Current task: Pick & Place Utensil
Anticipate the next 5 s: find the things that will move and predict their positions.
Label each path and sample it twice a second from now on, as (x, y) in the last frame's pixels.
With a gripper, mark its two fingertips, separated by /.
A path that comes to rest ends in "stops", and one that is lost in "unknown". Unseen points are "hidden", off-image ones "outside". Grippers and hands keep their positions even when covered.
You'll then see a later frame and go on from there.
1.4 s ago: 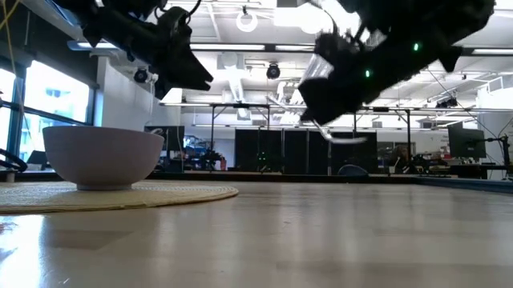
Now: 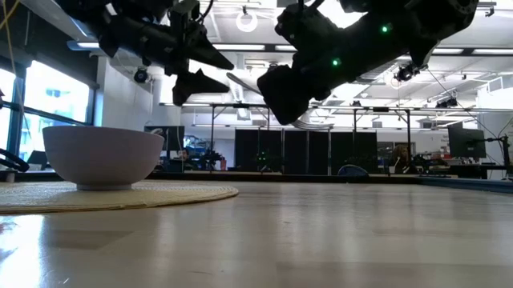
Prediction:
metal fork: (281, 106) (281, 106) (281, 106) (263, 99) (219, 82) (174, 65) (119, 69) (114, 88) (122, 90) (124, 84) (124, 94)
robot's left gripper: (226, 88)/(230, 68) (232, 83)/(234, 69) (236, 81)/(237, 76) (235, 82)/(235, 81) (227, 77)/(227, 77) (168, 30)/(168, 30) (113, 35)/(113, 34) (129, 63)/(129, 63) (123, 65)/(123, 65) (135, 56)/(135, 56) (140, 65)/(140, 65)
robot's right gripper: (267, 99)/(268, 99) (268, 99)/(269, 99) (269, 101)/(270, 100) (264, 104)/(267, 102) (265, 72)/(274, 69) (275, 37)/(285, 36) (274, 37)/(283, 36) (274, 39)/(283, 38) (274, 44)/(284, 43) stops

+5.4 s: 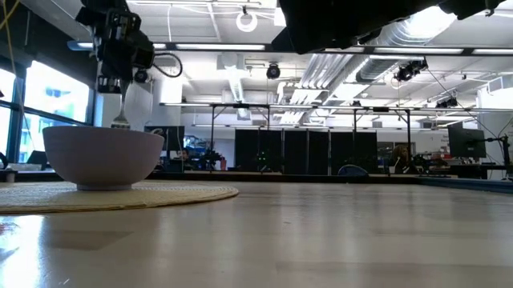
metal fork: (123, 104) (104, 134) (99, 149) hidden hidden hidden hidden hidden hidden hidden hidden
robot's left gripper: (130, 79)/(130, 79) (119, 99)/(119, 99) (112, 114)/(112, 114) (117, 121)/(118, 117) (128, 99)/(132, 91) (146, 51)/(146, 40) outside outside (150, 7)/outside (154, 0)/outside (160, 2)/outside
robot's right gripper: (274, 46)/(284, 45) (275, 49)/(284, 48) (275, 49)/(284, 48) (275, 49)/(284, 48) (273, 49)/(282, 48) (272, 52)/(281, 51) (272, 53)/(281, 52) (276, 30)/(284, 24) (293, 51)/(295, 49) (425, 127)/(417, 132) outside

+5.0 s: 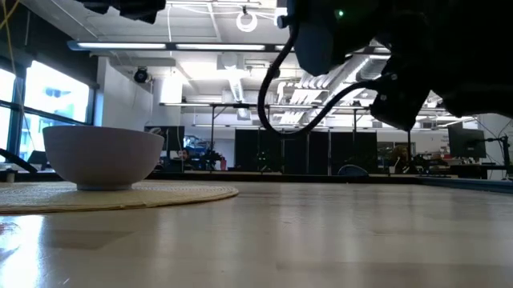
robot's left gripper: (160, 2)/outside (160, 2)/outside (158, 5)/outside (158, 5)/outside (157, 4)/outside (157, 10)/(141, 3) (158, 17)/(142, 10) stops

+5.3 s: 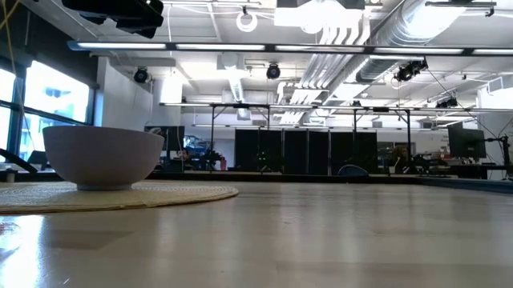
red-orange cup: hidden hidden hidden (483, 150) (428, 150) (416, 151) stops
robot's left gripper: (157, 20)/(141, 13) (157, 20)/(141, 13) (157, 20)/(141, 13) (156, 21)/(140, 14) (155, 24)/(139, 17) (154, 25)/(138, 18) (154, 25)/(138, 19) (150, 33)/(134, 26) stops
robot's right gripper: outside outside outside (484, 164)/(511, 168) (411, 166)/(449, 173) (392, 175)/(432, 188) (342, 161)/(376, 177) (344, 106)/(362, 115) (458, 57)/(470, 76) outside (481, 148)/(475, 160)

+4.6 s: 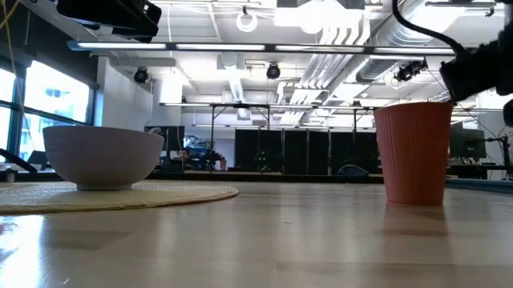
red-orange cup: (414, 151) (414, 151) (407, 151) (397, 151) (364, 145) (294, 113) (224, 129) (206, 155) stops
robot's left gripper: (151, 30)/(135, 23) (152, 29)/(136, 23) (153, 27)/(137, 20) (153, 28)/(137, 21) (153, 27)/(137, 20) (143, 29)/(128, 23) (135, 27)/(120, 19) (135, 25)/(120, 17) (139, 27)/(125, 19) (139, 27)/(126, 19) (134, 24)/(119, 15)
robot's right gripper: outside (469, 139)/(462, 151) (444, 171)/(442, 171) (377, 158)/(385, 158) (338, 151)/(348, 152) (269, 108)/(285, 114) (201, 125)/(221, 129) (186, 152)/(207, 153) (185, 152)/(206, 152) (184, 153)/(207, 152) (182, 156)/(210, 154)

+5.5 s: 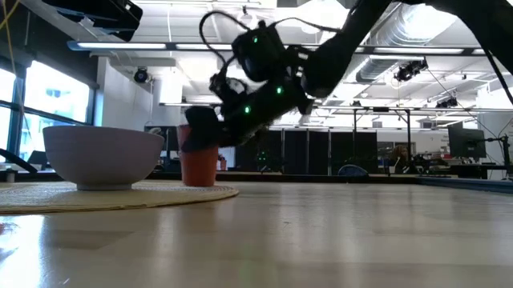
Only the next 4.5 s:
robot's left gripper: (134, 24)/(119, 15) (134, 24)/(119, 15) (134, 24)/(119, 15) (134, 24)/(119, 15) (128, 2)/outside (73, 18)/outside outside outside outside outside
robot's right gripper: (183, 146)/(211, 145) (190, 145)/(218, 143) (188, 144)/(216, 142) (198, 126)/(226, 123) (217, 99)/(247, 91) (265, 75)/(297, 64) (264, 85)/(296, 76) (262, 93)/(293, 84) stops

